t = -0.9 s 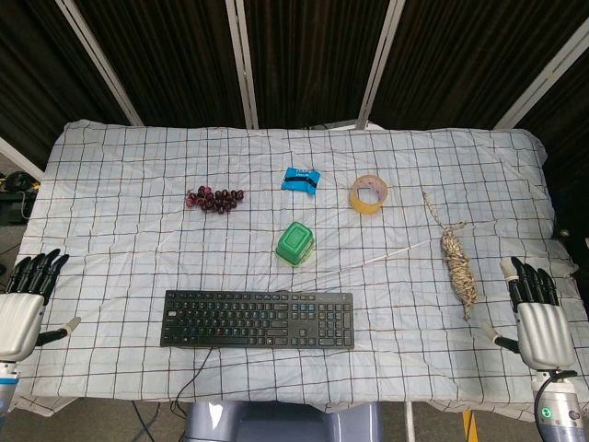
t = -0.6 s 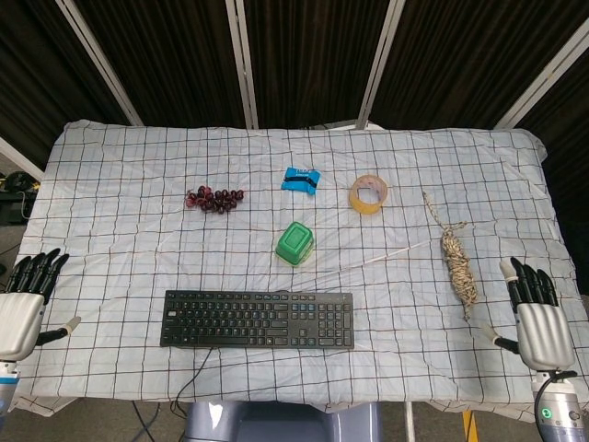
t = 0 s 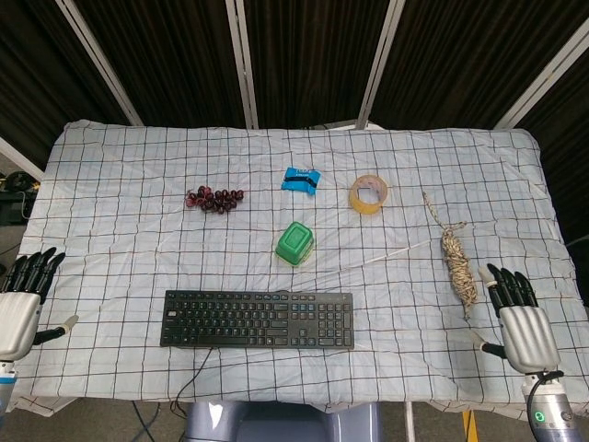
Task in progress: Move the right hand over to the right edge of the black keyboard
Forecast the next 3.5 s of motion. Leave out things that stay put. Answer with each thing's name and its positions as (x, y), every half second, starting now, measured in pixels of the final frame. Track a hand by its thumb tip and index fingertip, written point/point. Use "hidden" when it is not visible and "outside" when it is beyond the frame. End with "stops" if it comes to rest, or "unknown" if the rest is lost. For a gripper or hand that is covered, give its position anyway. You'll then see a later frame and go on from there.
right robot hand: (471, 332)/(480, 268) (433, 324)/(427, 282) (388, 333)/(376, 298) (365, 338)/(351, 306) (361, 338)/(349, 307) (359, 337)/(348, 306) (360, 331)/(350, 297) (373, 312)/(365, 267)

